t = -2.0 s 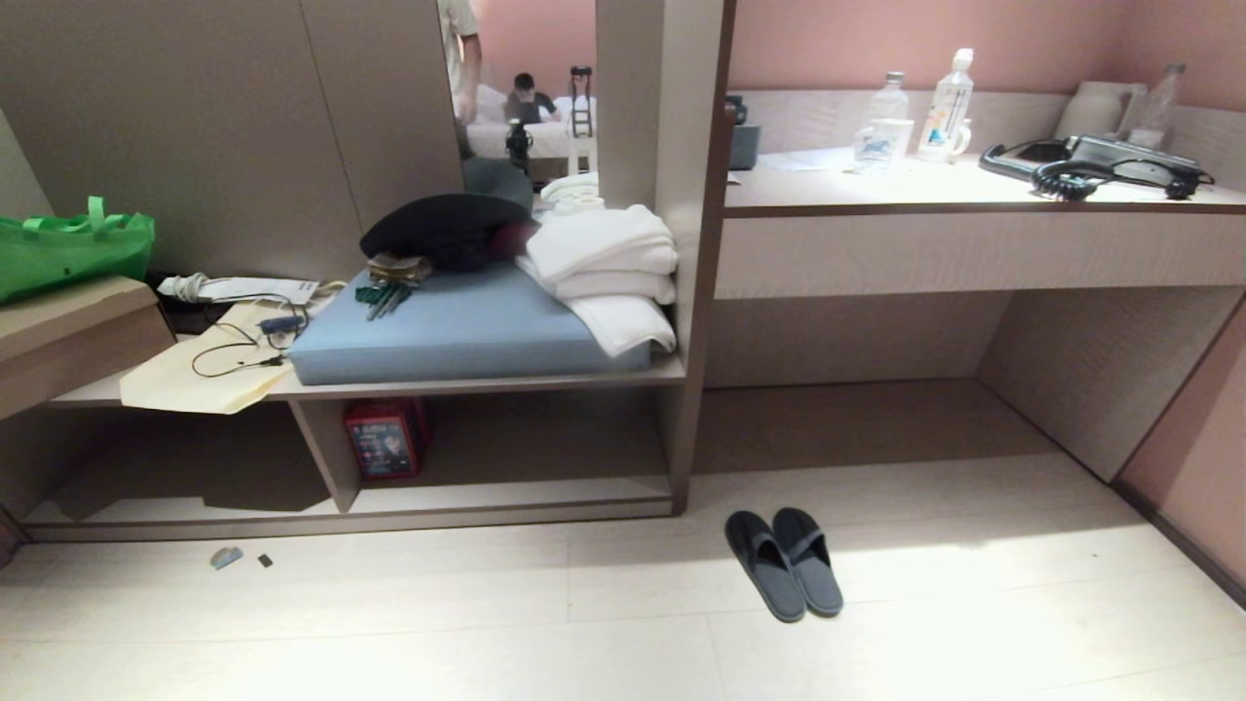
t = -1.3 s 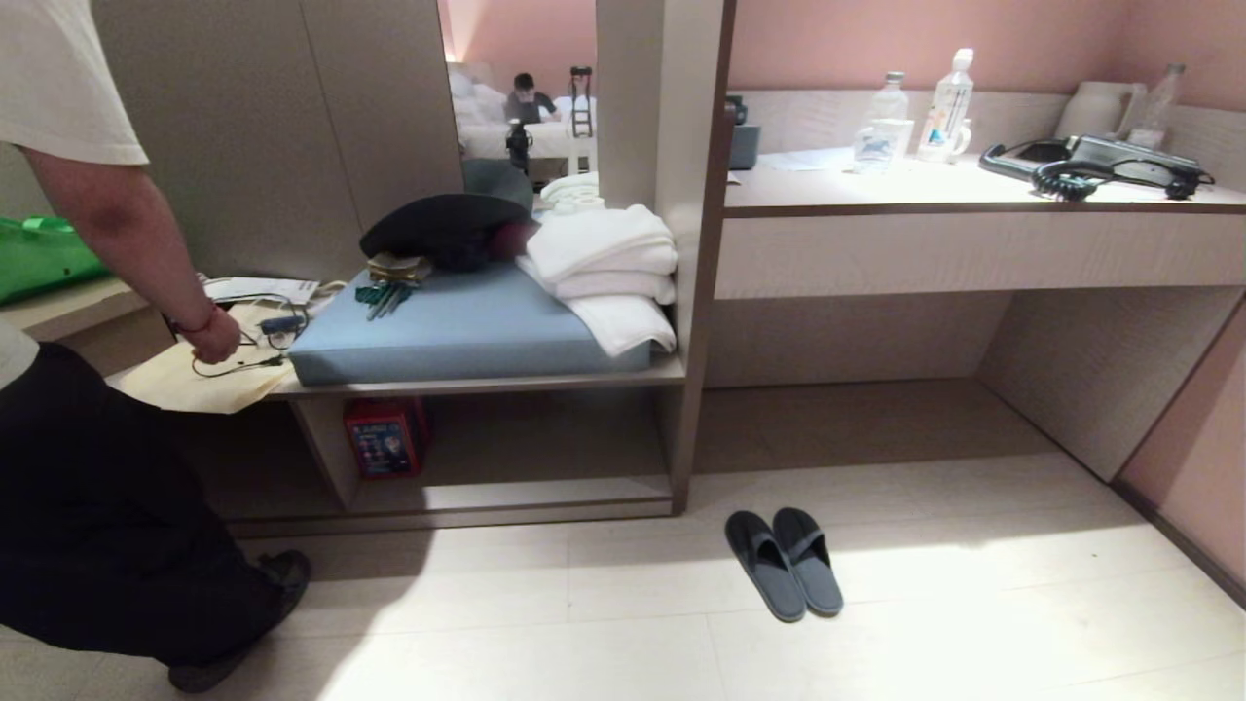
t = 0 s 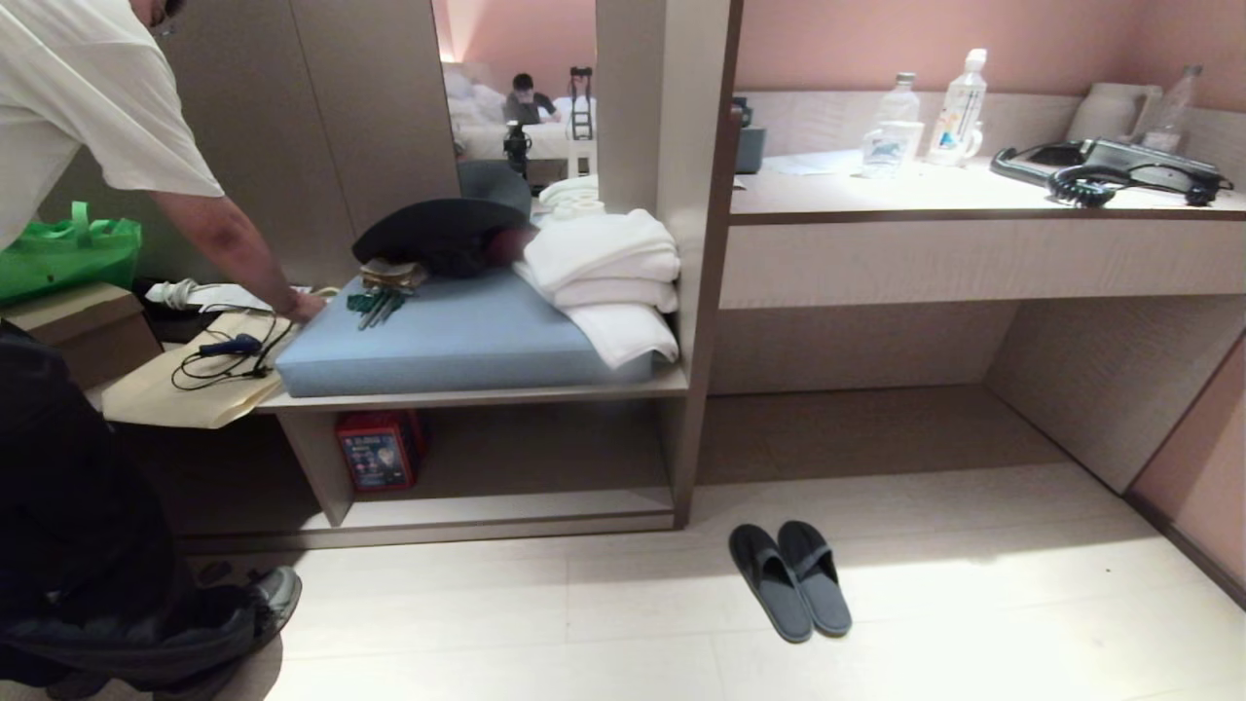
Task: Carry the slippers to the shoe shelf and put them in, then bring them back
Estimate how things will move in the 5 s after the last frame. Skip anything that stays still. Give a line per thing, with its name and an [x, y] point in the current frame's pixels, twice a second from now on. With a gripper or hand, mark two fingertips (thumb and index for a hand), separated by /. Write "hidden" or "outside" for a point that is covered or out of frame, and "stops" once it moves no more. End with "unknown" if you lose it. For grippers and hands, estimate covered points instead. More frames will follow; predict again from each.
left dark slipper: [771, 582] [784, 626] [792, 644] [792, 644] [791, 639] [791, 613] [794, 584] [797, 555] [802, 527] [810, 501] [819, 475]
right dark slipper: [814, 576] [832, 620] [841, 639] [841, 639] [841, 635] [842, 608] [844, 578] [849, 549] [858, 522] [869, 495] [881, 470]
white corded device: [308, 306] [277, 329] [218, 370] [192, 171] [26, 233] hidden hidden hidden hidden hidden hidden
person's hand: [321, 302]/[311, 317] [294, 324]/[282, 339] [267, 350]/[245, 378] [179, 166]/[138, 148] [37, 266]/[20, 277] outside outside outside outside outside outside

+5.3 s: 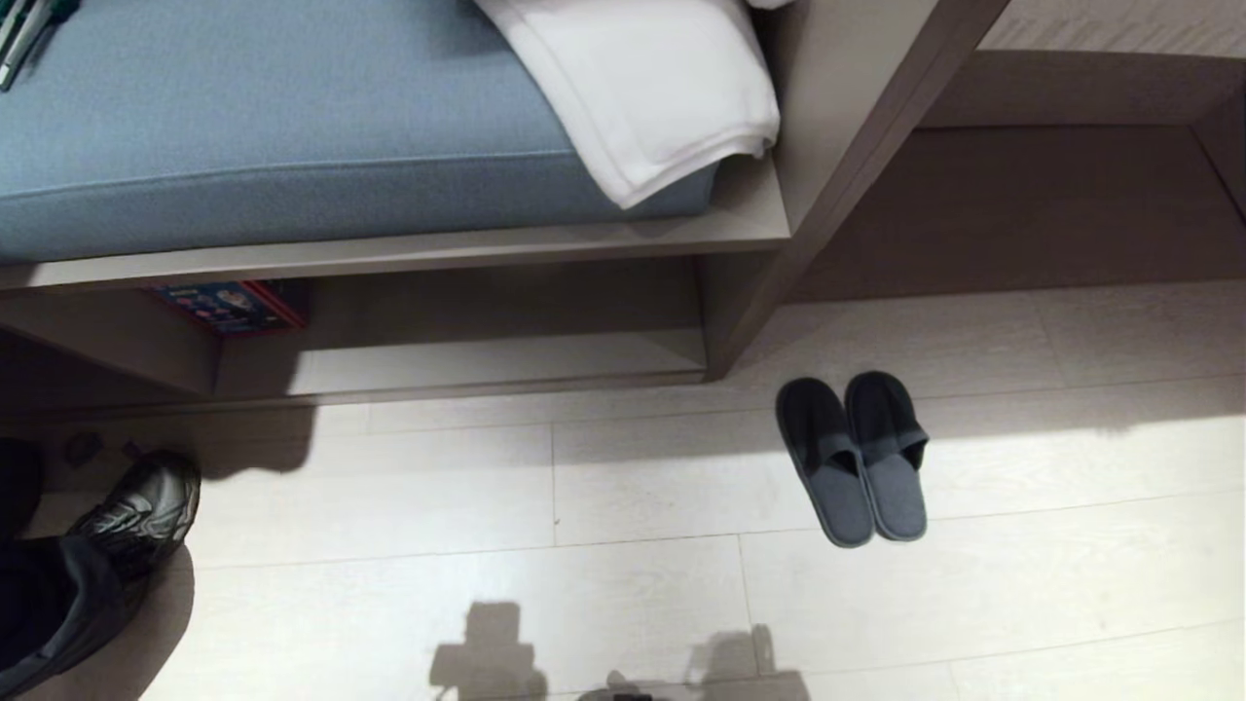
left dark slipper: [823, 461] [840, 436] [856, 410] [874, 384] [901, 356] [922, 339] [931, 333] stops
right dark slipper: [888, 456] [911, 429] [934, 403] [960, 376] [998, 349] [1024, 331] [1034, 325] stops
robot's right gripper: outside outside outside outside outside outside outside [1076, 422]/[1079, 422] [957, 396]/[997, 390] [958, 373]/[1042, 362] [962, 381]/[1062, 371]

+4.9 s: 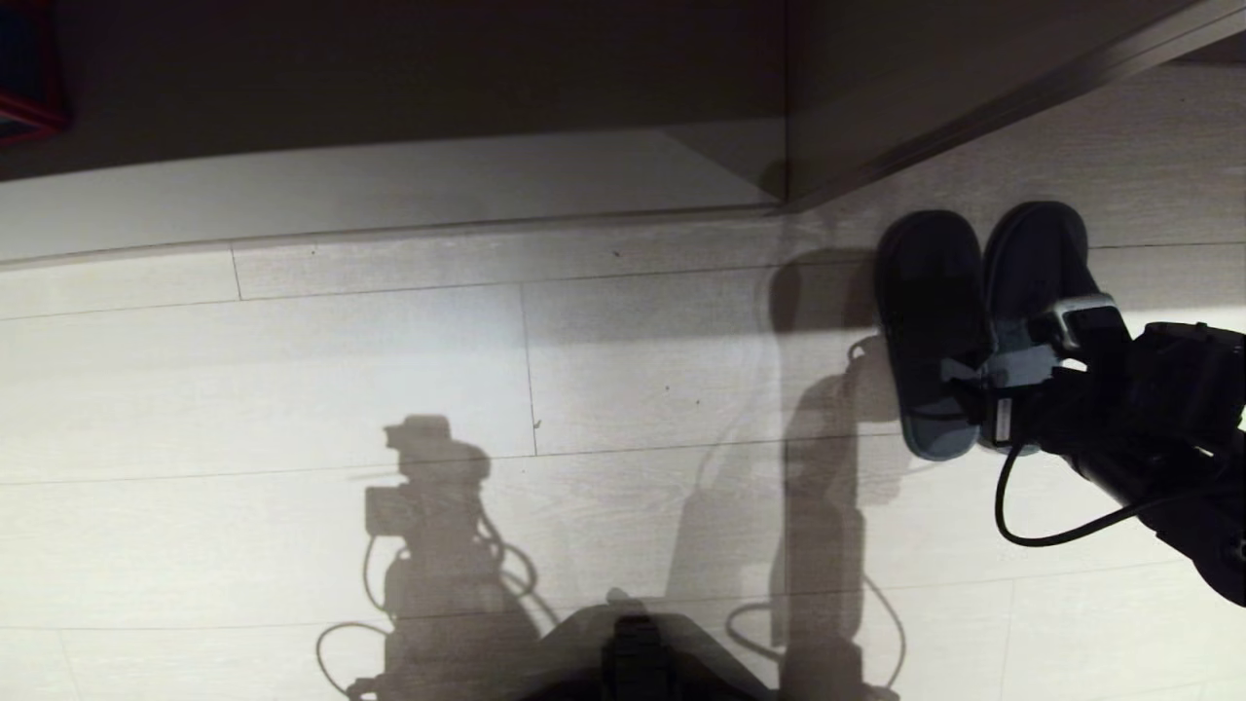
left dark slipper: [931, 333] [931, 333] [930, 326] [930, 317] [939, 311] [954, 315] [1015, 313] [1078, 313] [1147, 330] [1179, 339] [1187, 366]
right dark slipper: [1034, 325] [1034, 325] [1032, 313] [1029, 300] [1026, 292] [1025, 282] [1098, 275] [1171, 269] [1232, 282] [1243, 292] [1241, 313]
robot's right gripper: [961, 382]/[1060, 372] [944, 363]/[1041, 356] [938, 328]/[1035, 324] [942, 307]/[1022, 302] [977, 307]/[980, 306] [994, 299]/[997, 299] [1052, 279]/[1055, 279] [1129, 289]/[1134, 288] [1206, 302]/[1211, 301] [1238, 311]/[1243, 310] [1241, 321]/outside

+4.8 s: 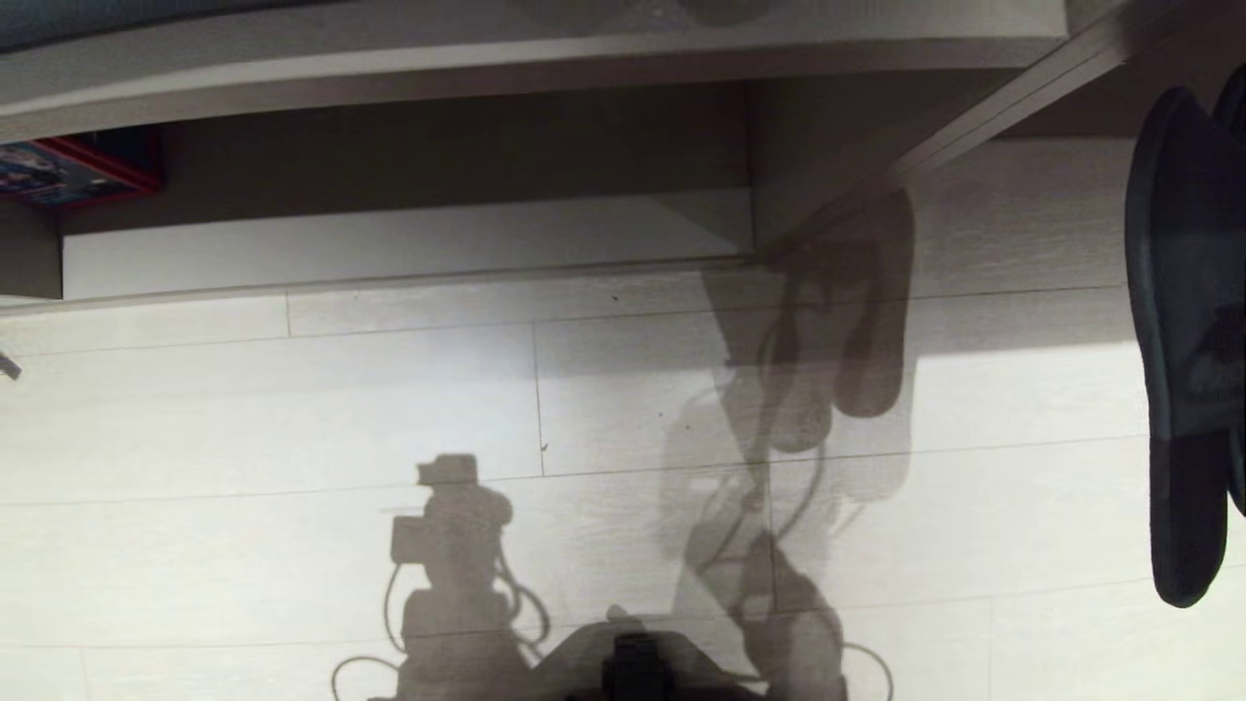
left dark slipper: [1190, 343] [1182, 401] [1188, 409] [1188, 418] [1162, 461] [1115, 467] [993, 386] [908, 320] [865, 272] [852, 238] [837, 208]
right dark slipper: [1244, 296] [1237, 338] [1239, 342] [1234, 350] [1203, 378] [1152, 388] [1044, 325] [969, 264] [933, 227] [913, 203] [888, 181]
robot's right gripper: [1244, 311]/outside [1222, 362]/[1227, 361] [1229, 367]/[1234, 365] [1226, 367]/[1231, 366] [1174, 427]/[1177, 425] [1128, 434]/[1131, 432] [1008, 342]/[1011, 341] [934, 277]/[937, 276] [897, 236]/[900, 235] [894, 202]/[897, 201] [879, 159]/[883, 158]

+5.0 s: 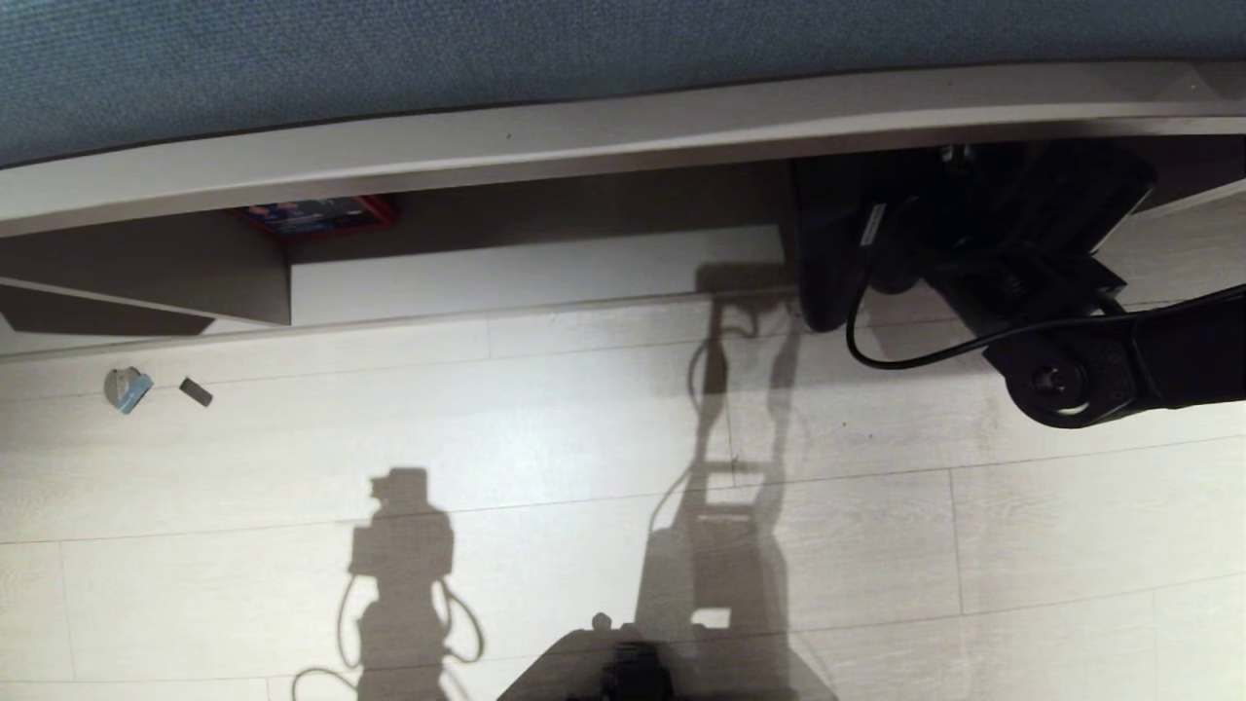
left dark slipper: [837, 208] [813, 196] [805, 191] [789, 205] [775, 221] stops
right dark slipper: [888, 181] [864, 172] stops
robot's right gripper: [879, 159]/[883, 158] [854, 146]/[857, 146] [839, 144]/[843, 144] [818, 161]/[850, 155] [799, 173]/[867, 159] [787, 203]/[866, 185] [798, 221]/[884, 199] [832, 268]/[883, 253] [904, 289]/[907, 288] [1072, 316]/[1076, 314] outside

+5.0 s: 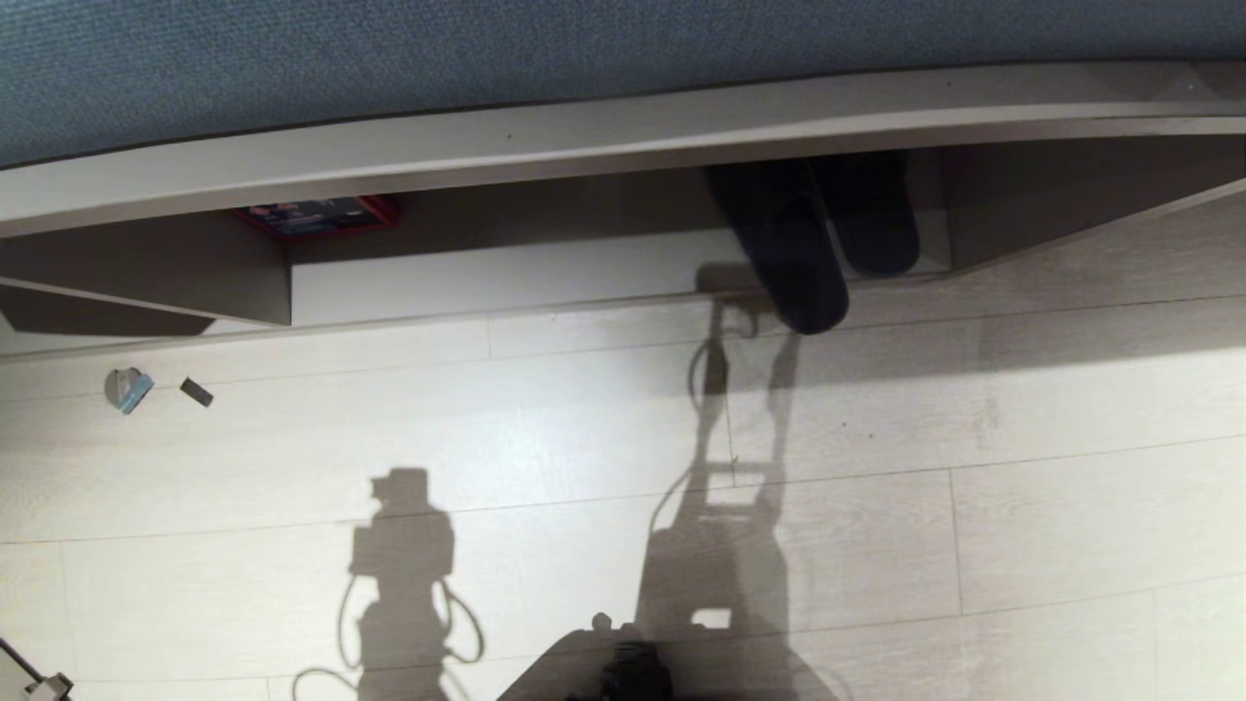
robot's right gripper: outside outside outside outside outside outside outside outside outside outside [1189, 491]/[1192, 490]

